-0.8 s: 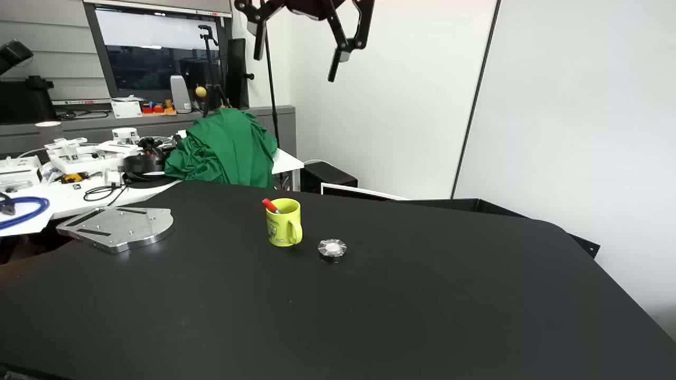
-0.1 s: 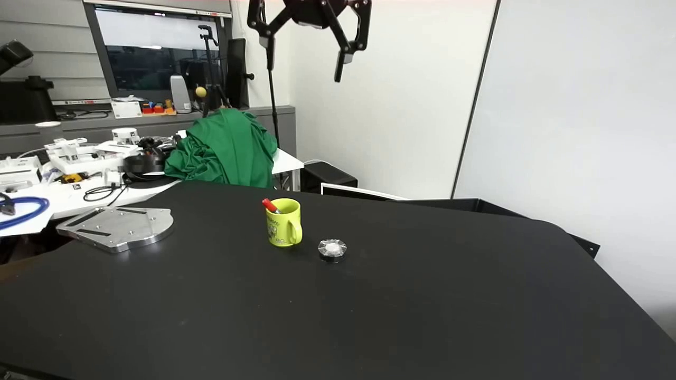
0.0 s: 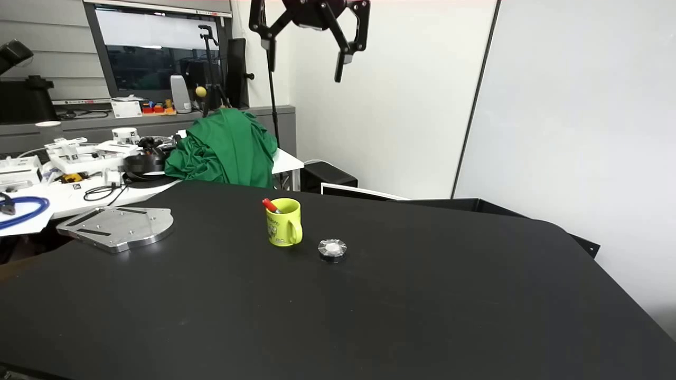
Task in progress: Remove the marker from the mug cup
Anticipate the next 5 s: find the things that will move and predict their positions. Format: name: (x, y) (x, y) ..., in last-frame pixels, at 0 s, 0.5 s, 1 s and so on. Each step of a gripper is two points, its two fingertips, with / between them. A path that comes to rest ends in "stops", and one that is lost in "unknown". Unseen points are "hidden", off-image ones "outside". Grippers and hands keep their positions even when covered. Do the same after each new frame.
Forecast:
gripper: (336, 80)/(278, 71) (322, 87)/(276, 88) (301, 95)/(261, 102) (308, 120)/(275, 133) (304, 130)/(273, 144) (285, 147)/(253, 161) (275, 168)/(244, 183) (275, 172)/(246, 188) (275, 173)/(246, 189) (278, 176)/(250, 194) (282, 189)/(254, 207)

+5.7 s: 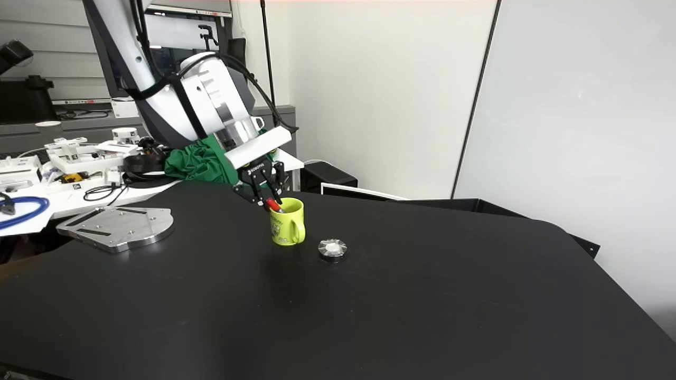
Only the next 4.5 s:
red-capped marker: (284, 216) (289, 212) (297, 196) (305, 181) (318, 217) (325, 253) (323, 281) (325, 292) (329, 293) (333, 294)
gripper: (279, 202)/(268, 209) (283, 199)/(276, 204) (292, 179)/(286, 183) (299, 156)/(292, 159) (313, 184)/(304, 186) (328, 232)/(319, 233) (326, 262)/(317, 262) (327, 268)/(317, 267) (342, 242)/(314, 242) (346, 193)/(314, 198)

